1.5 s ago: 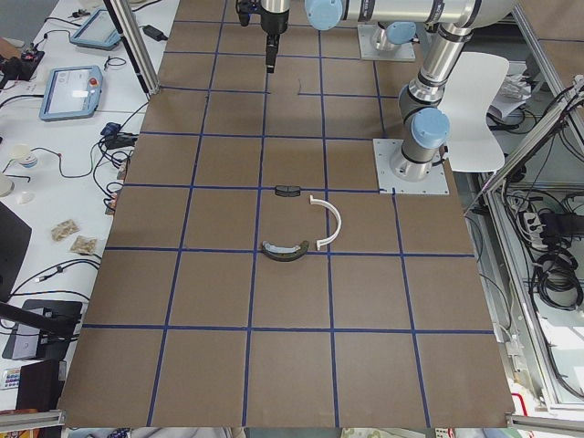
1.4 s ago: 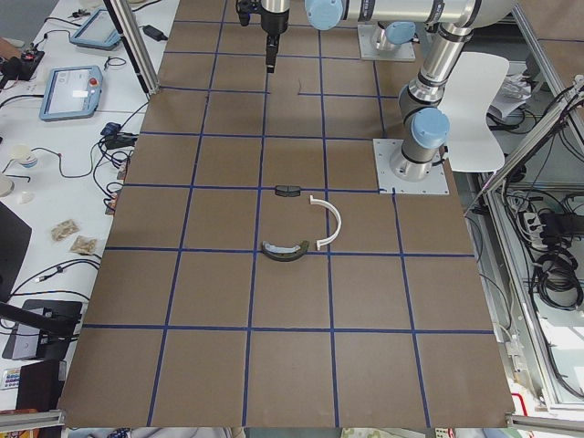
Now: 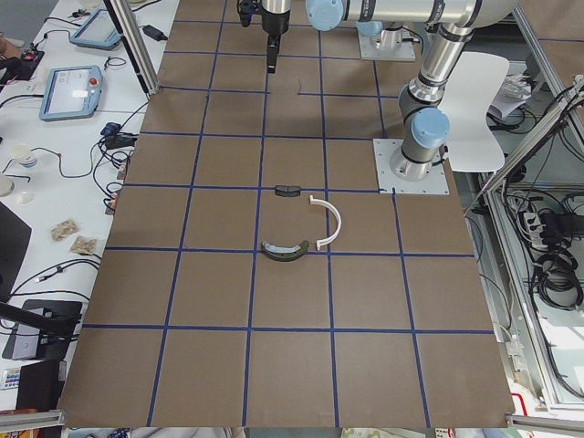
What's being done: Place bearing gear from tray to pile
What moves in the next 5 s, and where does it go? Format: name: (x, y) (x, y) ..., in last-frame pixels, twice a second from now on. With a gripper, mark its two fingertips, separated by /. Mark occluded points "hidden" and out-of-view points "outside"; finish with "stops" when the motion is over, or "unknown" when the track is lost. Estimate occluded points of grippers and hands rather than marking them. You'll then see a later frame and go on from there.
robot's right gripper: outside outside outside outside outside outside (269, 7)/(266, 4) (274, 36)/(271, 33) (275, 76)/(273, 73) (275, 90)/(273, 84) (265, 54)/(261, 42)

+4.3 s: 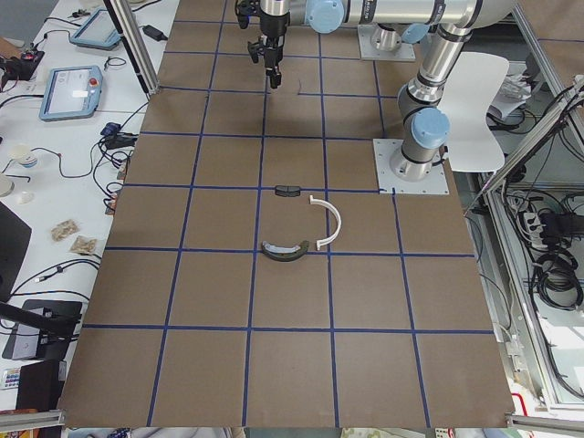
small black bearing gear: (275, 87) (274, 92) (273, 96) (273, 96) (273, 96) (273, 96) (273, 96) (273, 96) (269, 96) (255, 119) (253, 166)
robot's left gripper: (269, 76)/(272, 57) (270, 79)/(273, 60) (266, 88)/(268, 69) (270, 83)/(270, 66) (274, 95)/(273, 80) (272, 102)/(271, 87) (273, 104)/(272, 92) (272, 101)/(272, 95) (269, 98)/(269, 94) (253, 116)/(253, 112) (251, 171)/(252, 166)
robot's right gripper: (276, 90)/(274, 87) (271, 75)/(267, 64) (260, 28)/(256, 17) outside outside outside outside outside outside outside outside

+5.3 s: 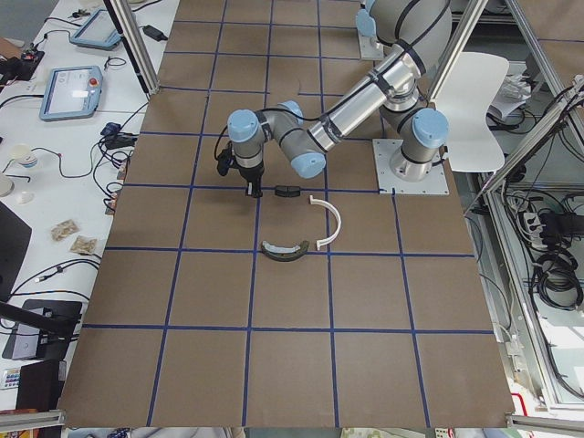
small black bearing gear: (256, 194) (269, 212) (271, 216) stops
small black bearing gear: hidden hidden (278, 60) hidden hidden hidden (284, 95) stops
robot's left gripper: (257, 197)/(258, 192) (270, 215)/(270, 209) (261, 211)/(263, 198) (239, 164)/(244, 145) (239, 132)/(242, 113) (252, 122)/(251, 105) (266, 100)/(264, 85) (277, 98)/(277, 84) (282, 98)/(282, 87) (284, 100)/(284, 91) (282, 97)/(282, 93)
robot's right gripper: outside outside (272, 37)/(272, 35) (284, 82)/(284, 79) (284, 88)/(284, 82) (271, 64)/(271, 51) (276, 11)/outside outside outside outside outside

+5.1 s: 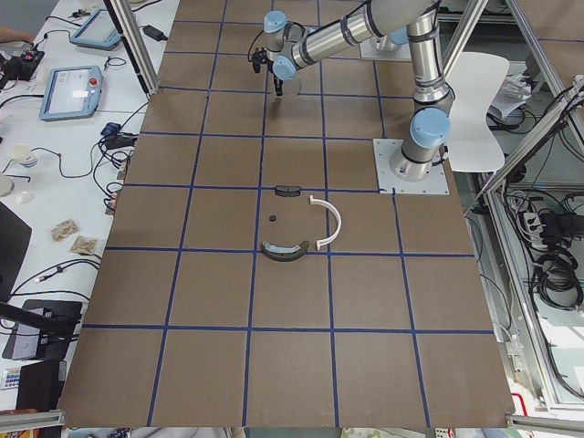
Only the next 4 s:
small black bearing gear: (279, 94) (266, 137) (255, 178) (262, 197) (268, 213) stops
robot's left gripper: (279, 96)/(279, 92) (257, 119)/(257, 115) (257, 183)/(258, 178) (268, 214)/(270, 209) (268, 214)/(269, 209) (268, 213)/(269, 208) (266, 214)/(269, 199) (253, 176)/(258, 161) (256, 104)/(257, 90)

